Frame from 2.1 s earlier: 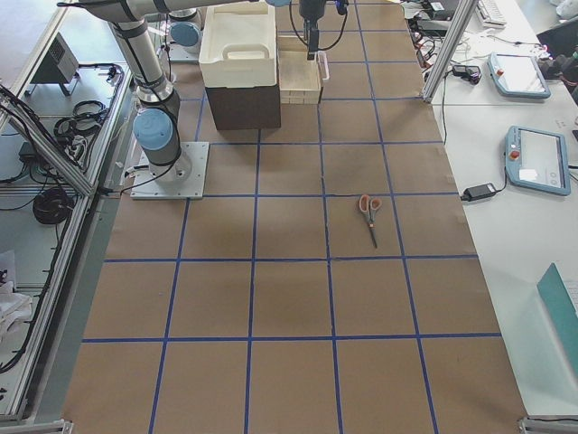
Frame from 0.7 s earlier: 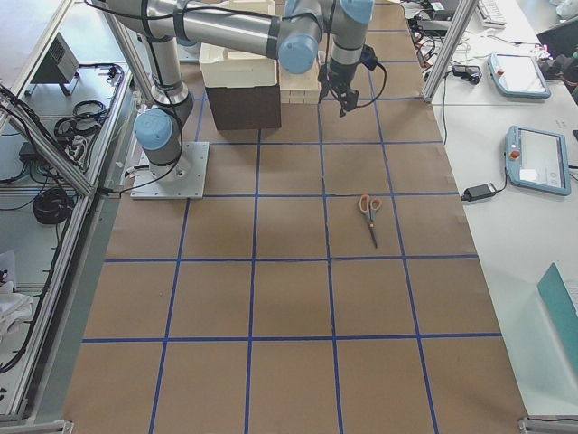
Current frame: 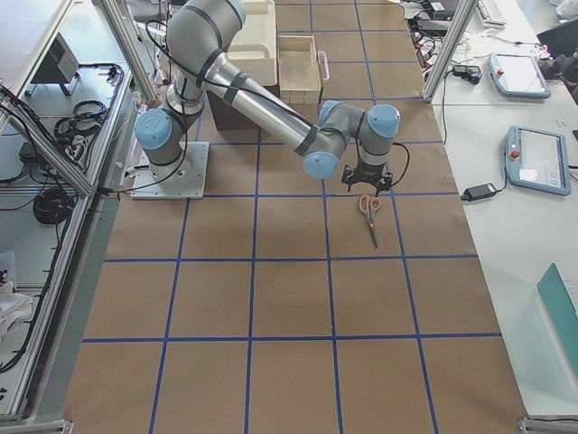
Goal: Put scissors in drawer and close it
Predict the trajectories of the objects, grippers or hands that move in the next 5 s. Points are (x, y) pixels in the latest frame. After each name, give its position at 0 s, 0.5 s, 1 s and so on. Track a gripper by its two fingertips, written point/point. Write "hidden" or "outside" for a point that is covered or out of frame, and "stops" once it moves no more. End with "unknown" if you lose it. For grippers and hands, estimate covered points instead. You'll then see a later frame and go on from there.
orange-handled scissors: (370, 215) (370, 215) (370, 215) (370, 215) (369, 215) (367, 215) (366, 215) (368, 216) (370, 217) (374, 200) (374, 182)
robot's right gripper: (350, 189)/(375, 194) (351, 208)/(375, 207) (352, 212)/(376, 210) (353, 216)/(376, 214) (352, 219)/(375, 217) (354, 220)/(375, 218) (357, 221)/(372, 219) (367, 220)/(369, 220) (366, 219)/(372, 218) (370, 217)/(374, 217) (374, 186)/(378, 186)

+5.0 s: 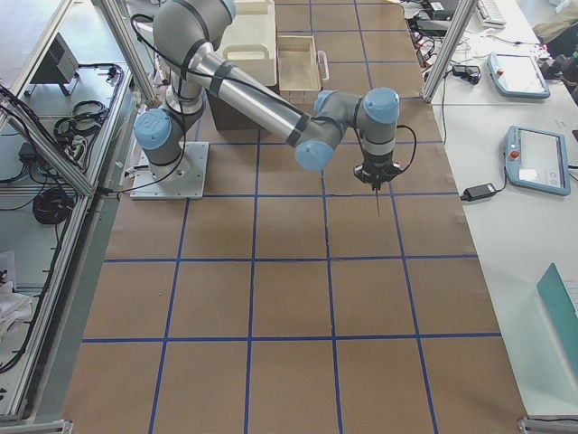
orange-handled scissors: (377, 185) (351, 140) (325, 95) (300, 49) (299, 54) (298, 60) (298, 65) stops
robot's right gripper: (375, 191)/(379, 191) (361, 116)/(365, 116) (331, 63)/(334, 63) (300, 53)/(303, 53) (296, 57)/(299, 57) (299, 60)/(301, 60) (298, 67)/(301, 67) stops

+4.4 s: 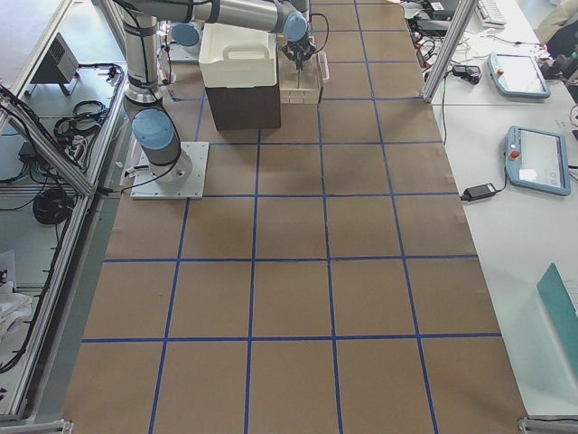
robot's left gripper: outside outside outside outside outside outside (321, 1)/(325, 13) (327, 25)/(331, 37) (330, 43)/(335, 55) (329, 54)/(335, 67) (326, 58)/(331, 71)
robot's right gripper: (298, 69)/(301, 69) (298, 69)/(301, 69) (290, 66)/(308, 67) (292, 61)/(314, 62) (308, 46)/(332, 49) (318, 42)/(338, 54) (321, 45)/(326, 61) (318, 41)/(320, 60) (316, 45)/(317, 64) stops

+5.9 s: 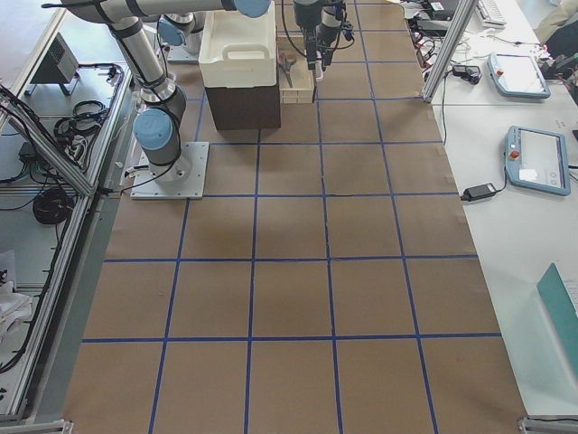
wooden drawer with white handle: (294, 70) (286, 70) (279, 70) (273, 70) (267, 70) (264, 70) stops
robot's left gripper: (317, 58)/(322, 71) (310, 55)/(315, 69) (303, 52)/(307, 66) (296, 51)/(299, 67) (291, 51)/(294, 67) (287, 50)/(290, 67) (286, 51)/(289, 68) (284, 51)/(287, 68) (285, 50)/(288, 66) (302, 40)/(306, 54) (324, 13)/(326, 24)

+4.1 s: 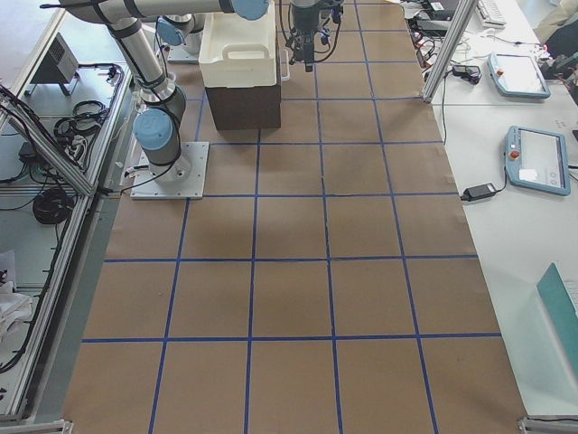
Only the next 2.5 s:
robot's left gripper: (287, 48)/(289, 64) (309, 34)/(313, 48) (327, 3)/(328, 14) outside outside outside

